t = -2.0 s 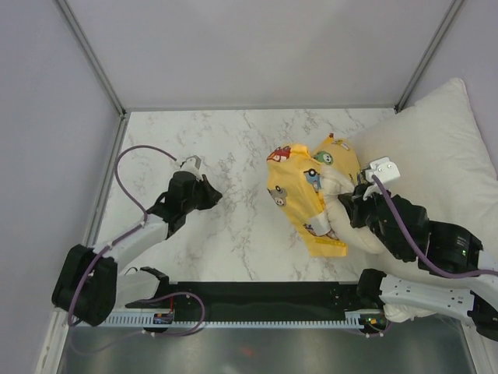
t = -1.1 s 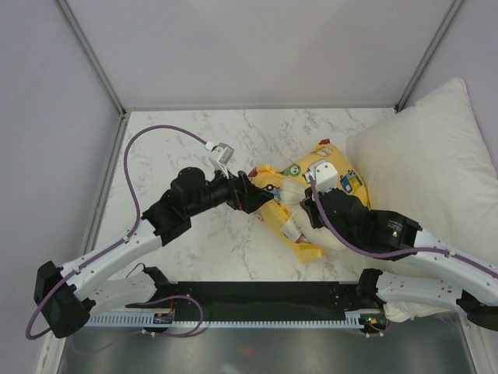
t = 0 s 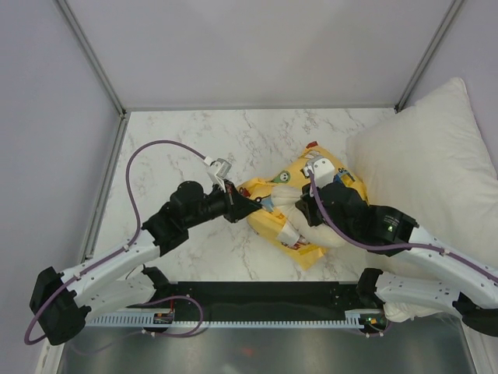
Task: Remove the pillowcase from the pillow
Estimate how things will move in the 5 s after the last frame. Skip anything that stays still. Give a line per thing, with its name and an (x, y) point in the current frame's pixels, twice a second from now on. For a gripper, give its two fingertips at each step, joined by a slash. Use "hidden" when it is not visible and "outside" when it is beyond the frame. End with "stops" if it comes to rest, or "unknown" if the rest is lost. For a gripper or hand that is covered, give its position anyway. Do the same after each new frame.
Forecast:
yellow printed pillowcase: (310, 203) (303, 200) (304, 185) (305, 185) (308, 188) (310, 189) (301, 192) (297, 190) (301, 188) (302, 198) (307, 221)
small white pillow: (321, 203) (315, 199) (320, 188) (321, 188) (321, 189) (321, 189) (316, 192) (312, 193) (309, 194) (305, 203) (310, 225)
robot's left gripper: (259, 204)/(259, 204) (248, 203)/(248, 203) (227, 213)/(227, 213) (240, 199)/(252, 202) (259, 198)/(275, 201) (276, 193)/(276, 193) (264, 204)/(264, 204) (247, 200)/(247, 200) (245, 184)/(245, 184) (240, 174)/(240, 174) (207, 145)/(207, 145)
robot's right gripper: (302, 200)/(302, 200) (298, 197)/(298, 197) (324, 182)/(324, 182) (310, 182)/(310, 182) (303, 186)/(303, 186) (303, 189)/(303, 189) (301, 191)/(301, 191) (298, 191)/(298, 191) (289, 198)/(289, 198) (274, 201)/(274, 201) (277, 235)/(277, 235)

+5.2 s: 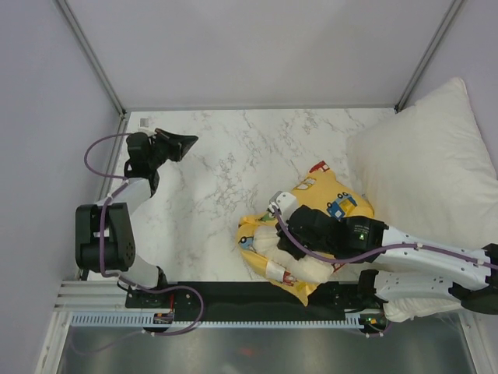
yellow printed pillowcase: (309, 228) (304, 214) (301, 209) (302, 207) (302, 206) (300, 209) (298, 212) (294, 232) (293, 230) (294, 213) (301, 210)
small white pillow: (312, 232) (306, 216) (304, 210) (304, 209) (303, 209) (299, 214) (295, 218) (292, 242) (294, 240) (297, 221) (304, 219)
robot's left gripper: (197, 137)/(197, 137) (220, 174)/(223, 173) (228, 214)/(239, 214) (237, 223)/(250, 225) (240, 218)/(255, 219) (250, 208)/(250, 208) (236, 204)/(236, 204) (221, 190)/(221, 190) (187, 129)/(187, 129) (222, 189)/(226, 189) (242, 220)/(249, 223)
robot's right gripper: (281, 244)/(281, 244) (265, 221)/(265, 220) (259, 211)/(259, 211) (259, 209)/(259, 209) (263, 212)/(263, 211) (266, 216)/(266, 216) (253, 227)/(253, 227) (242, 248)/(242, 248) (260, 302)/(260, 302) (265, 249)/(265, 249) (272, 246)/(272, 246)

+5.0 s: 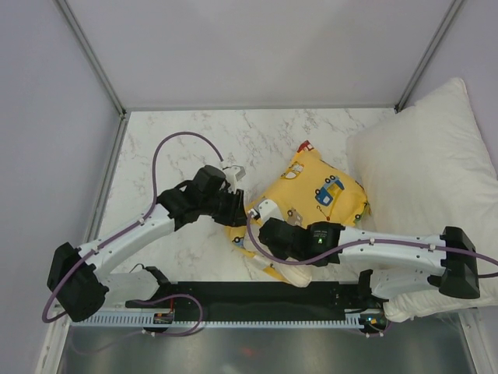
yellow printed pillowcase: (300, 210) (305, 211) (310, 212) (302, 199) (313, 180) (315, 178) (319, 179) (316, 181) (307, 181) stops
small white pillow: (303, 219) (308, 220) (313, 220) (307, 204) (319, 181) (321, 180) (321, 182) (320, 184) (312, 185) (313, 188) (314, 189)
robot's left gripper: (242, 220)/(248, 222) (245, 231)/(257, 236) (263, 243)/(263, 243) (260, 226)/(260, 226) (248, 239)/(248, 239) (260, 216)/(272, 221) (281, 211)/(296, 215) (287, 220)/(287, 220) (277, 221)/(277, 221) (279, 227)/(279, 227) (276, 229)/(276, 229)
robot's right gripper: (272, 246)/(272, 246) (282, 247)/(282, 247) (291, 251)/(291, 251) (298, 228)/(298, 228) (326, 202)/(326, 202) (324, 205)/(324, 205) (326, 208)/(326, 208) (324, 211)/(324, 211) (316, 209)/(316, 209) (304, 185)/(325, 170) (279, 220)/(297, 201)

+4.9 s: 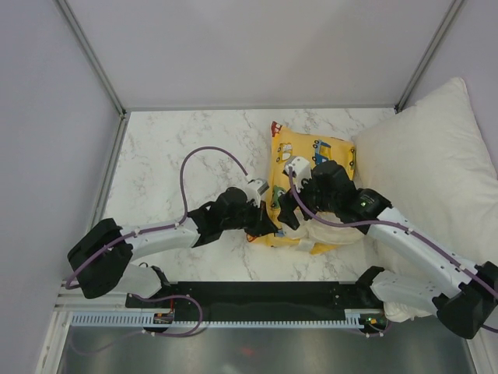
yellow printed pillowcase: (307, 184) (308, 186) (309, 188) (313, 187) (311, 191) (312, 193) (311, 192) (311, 183) (310, 185) (303, 184) (299, 185)
small white pillow: (314, 189) (315, 190) (317, 191) (321, 189) (317, 195) (318, 194) (319, 192) (320, 184) (319, 188) (310, 192) (303, 197)
robot's left gripper: (277, 229)/(277, 229) (274, 230)/(274, 230) (267, 226)/(267, 226) (254, 232)/(254, 232) (265, 220)/(277, 225) (272, 222)/(274, 223) (268, 221)/(268, 221) (260, 235)/(260, 235) (265, 219)/(278, 223) (265, 214)/(265, 214) (238, 208)/(238, 208)
robot's right gripper: (279, 217)/(296, 198) (276, 231)/(293, 211) (283, 217)/(283, 217) (310, 205)/(310, 205) (287, 207)/(287, 207) (288, 206)/(288, 206) (289, 200)/(289, 200) (298, 188)/(298, 188) (291, 194)/(291, 194) (283, 195)/(283, 195) (276, 201)/(276, 201)

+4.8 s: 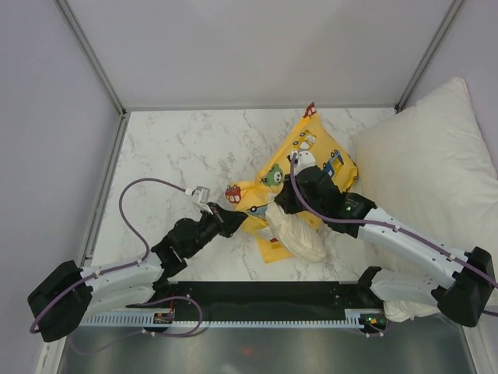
yellow printed pillowcase: (299, 184) (302, 189) (304, 199) (304, 210) (288, 199) (287, 211) (289, 211) (293, 206) (300, 209) (301, 207) (302, 202)
small white pillow: (304, 195) (301, 203) (298, 209) (293, 217) (277, 203) (276, 212) (284, 214) (294, 209) (305, 209) stops
robot's left gripper: (247, 212)/(247, 212) (231, 202)/(231, 202) (230, 193)/(230, 193) (228, 186)/(228, 186) (213, 141)/(213, 141) (221, 168)/(221, 168) (220, 181)/(220, 181) (230, 205)/(230, 205) (243, 219)/(243, 219) stops
robot's right gripper: (278, 198)/(278, 198) (270, 210)/(270, 210) (255, 221)/(255, 221) (239, 233)/(239, 233) (259, 278)/(259, 278) (233, 231)/(250, 218) (246, 223)/(268, 214) (267, 186)/(289, 181) (234, 214)/(257, 196) (249, 240)/(270, 219) (263, 229)/(263, 229)

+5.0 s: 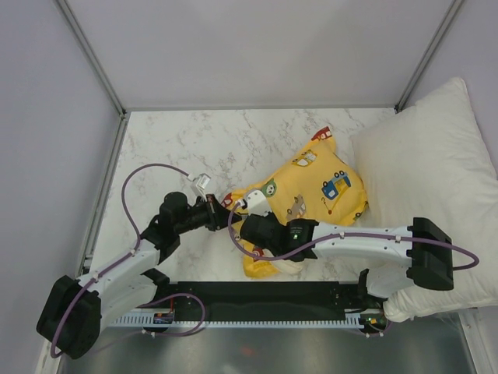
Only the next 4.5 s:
yellow printed pillowcase: (302, 201) (305, 206) (308, 201) (307, 208) (305, 213) (306, 210) (307, 208) (308, 207) (309, 220) (311, 234)
small white pillow: (303, 209) (309, 214) (311, 211) (310, 215) (308, 216) (307, 214) (307, 215) (307, 215) (309, 228) (312, 242)
robot's left gripper: (240, 216)/(240, 216) (234, 208)/(234, 208) (232, 197)/(232, 197) (212, 176)/(212, 176) (229, 192)/(237, 194) (240, 217)/(249, 218) (252, 218)/(252, 218) (250, 214)/(250, 214) (246, 207)/(246, 207) (228, 165)/(228, 165)
robot's right gripper: (263, 229)/(263, 228) (269, 228)/(270, 228) (277, 226)/(278, 226) (292, 241)/(292, 241) (269, 228)/(270, 227) (258, 217)/(258, 217) (261, 217)/(262, 217) (266, 220)/(267, 219) (264, 228)/(265, 227) (275, 274)/(275, 273)

